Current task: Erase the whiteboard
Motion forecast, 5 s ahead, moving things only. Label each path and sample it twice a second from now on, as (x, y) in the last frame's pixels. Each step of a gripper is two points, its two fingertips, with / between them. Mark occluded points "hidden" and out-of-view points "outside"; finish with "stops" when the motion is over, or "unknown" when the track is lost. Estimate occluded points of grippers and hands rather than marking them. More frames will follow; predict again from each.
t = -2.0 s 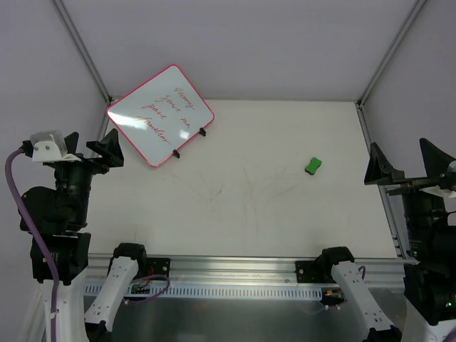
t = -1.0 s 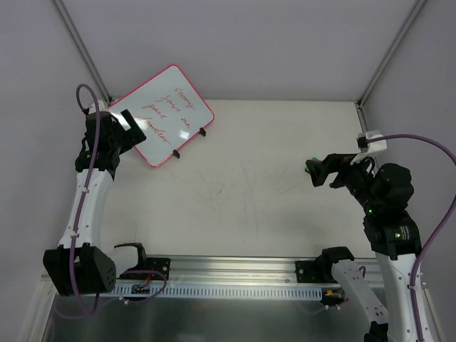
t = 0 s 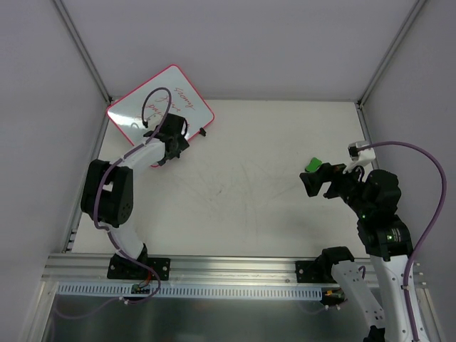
pink-framed whiteboard: (161, 115) (161, 115) (162, 115) (170, 122) (185, 129) stops
whiteboard stand with black feet: (179, 128) (179, 128) (179, 128) (188, 135) (202, 143) stops
robot's left gripper: (164, 159)/(180, 148) (170, 159)/(180, 152) (176, 155)/(178, 153) (186, 163)/(188, 162) (200, 179)/(207, 173) (197, 149)/(221, 140) (126, 125)/(150, 118) (124, 137)/(140, 131) (132, 136)/(141, 133) (140, 138)/(145, 137) (147, 140)/(151, 139)
robot's right gripper: (302, 174)/(326, 170) (300, 178)/(324, 174) (301, 182)/(325, 177) (301, 186)/(325, 181) (300, 190)/(324, 184) (302, 189)/(326, 184) (298, 185)/(321, 182) (287, 187)/(308, 179) (282, 188)/(301, 179) (280, 189)/(298, 179) (280, 187)/(297, 177)

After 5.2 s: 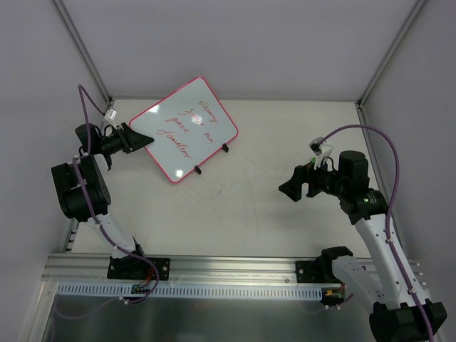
pink-framed whiteboard: (185, 129) (185, 129) (184, 129) (183, 128) (184, 128) (185, 127) (188, 118) (210, 116) (229, 136) (232, 141) (232, 141)
robot's left gripper: (148, 139)/(152, 138) (149, 137)/(152, 136) (152, 136)/(152, 136) (152, 136)/(152, 135) (153, 136)/(153, 136) (154, 134)/(155, 134) (154, 127)/(154, 127) (180, 128)/(181, 128) (203, 145)/(203, 145) (204, 149)/(205, 149) (204, 150)/(204, 150)
robot's right gripper: (280, 187)/(297, 177) (280, 187)/(297, 177) (280, 187)/(297, 177) (280, 187)/(297, 177) (279, 187)/(297, 177) (279, 188)/(297, 178) (280, 187)/(297, 177) (296, 166)/(319, 169) (305, 154)/(324, 163) (309, 157)/(323, 167) (309, 160)/(319, 167)

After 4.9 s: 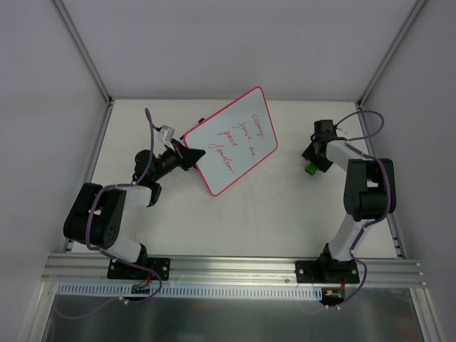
green eraser: (313, 166) (311, 165) (299, 155) (261, 115) (256, 125) (259, 139) (257, 128) (254, 119) (254, 121) (256, 133) (258, 148)
robot's right gripper: (309, 159)/(320, 168) (311, 162)/(317, 165) (302, 156)/(307, 159) (260, 107)/(265, 110) (254, 118)/(258, 121) (261, 139)/(265, 143) (251, 99)/(255, 102) (265, 132)/(268, 135) (265, 135)/(268, 138) (247, 109)/(251, 112) (262, 149)/(265, 152)

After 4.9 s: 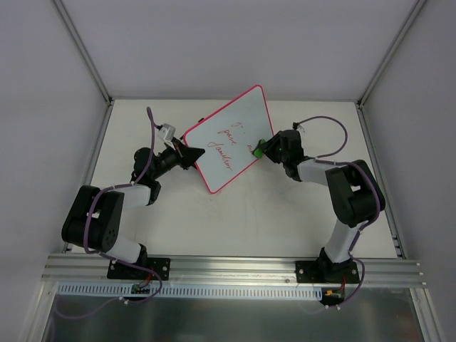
pink-framed whiteboard: (230, 139) (228, 137) (228, 137) (229, 138) (227, 136) (225, 135) (226, 134) (221, 131) (225, 135) (227, 137) (224, 133)
green eraser: (259, 149) (248, 139) (234, 119) (250, 148) (248, 149) (237, 136) (242, 144) (225, 127) (217, 119) (232, 140) (230, 142)
robot's right gripper: (260, 145)/(264, 149) (248, 135)/(252, 138) (233, 114)/(237, 117) (254, 150)/(257, 154) (248, 147)/(252, 150) (235, 129)/(239, 131) (254, 153)/(257, 156) (225, 125)/(229, 128) (217, 117)/(221, 119) (232, 138)/(236, 140) (229, 140)/(233, 142)

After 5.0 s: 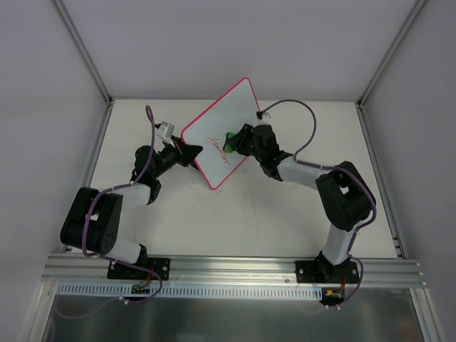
pink-framed whiteboard: (224, 133) (225, 133) (229, 135) (230, 134) (229, 134) (229, 134) (228, 133) (224, 130) (226, 131) (227, 131) (237, 141)
green eraser: (230, 143) (216, 132) (221, 151) (224, 165) (210, 145) (220, 148) (236, 162) (217, 141) (224, 151) (234, 164) (258, 161)
robot's left gripper: (203, 147)/(203, 147) (203, 146)/(203, 146) (204, 147)/(205, 148) (205, 147)/(205, 147) (204, 146)/(205, 147) (205, 147)/(205, 147) (205, 146)/(205, 147) (202, 144)/(203, 144) (203, 145)/(203, 145) (203, 145)/(204, 145) (211, 151)/(211, 151)
robot's right gripper: (229, 140)/(233, 142) (213, 131)/(218, 130) (223, 160)/(228, 159) (223, 167)/(228, 166) (208, 141)/(213, 139) (226, 142)/(231, 141) (236, 162)/(241, 162) (215, 138)/(220, 138) (224, 150)/(228, 150) (232, 163)/(236, 164) (260, 157)/(264, 159)

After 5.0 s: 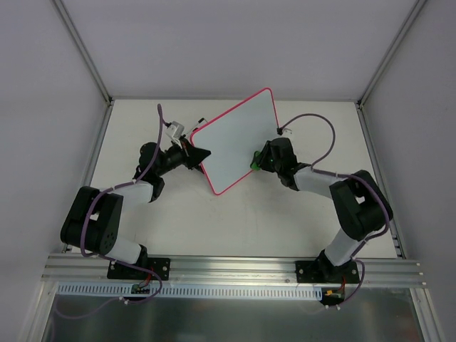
pink-framed whiteboard: (237, 141) (236, 136) (236, 130) (222, 118) (193, 109) (186, 119) (187, 127) (188, 128) (189, 129) (190, 129) (196, 128)
green eraser: (256, 161) (278, 166) (300, 172) (315, 175) stops
robot's left gripper: (210, 150)/(210, 151) (213, 155)/(214, 155) (212, 148)/(213, 149) (191, 128)/(192, 128) (167, 122)/(168, 122) (163, 132)/(164, 132) (161, 136)/(161, 136) (163, 138)/(163, 138) (163, 139)/(164, 140) (163, 143)/(167, 144) (167, 147)/(167, 147)
robot's right gripper: (257, 158)/(261, 160) (312, 162)/(316, 165) (310, 169)/(327, 182) (317, 155)/(339, 167) (313, 163)/(334, 174) (312, 165)/(334, 175) (312, 167)/(334, 178) (311, 169)/(333, 180) stops

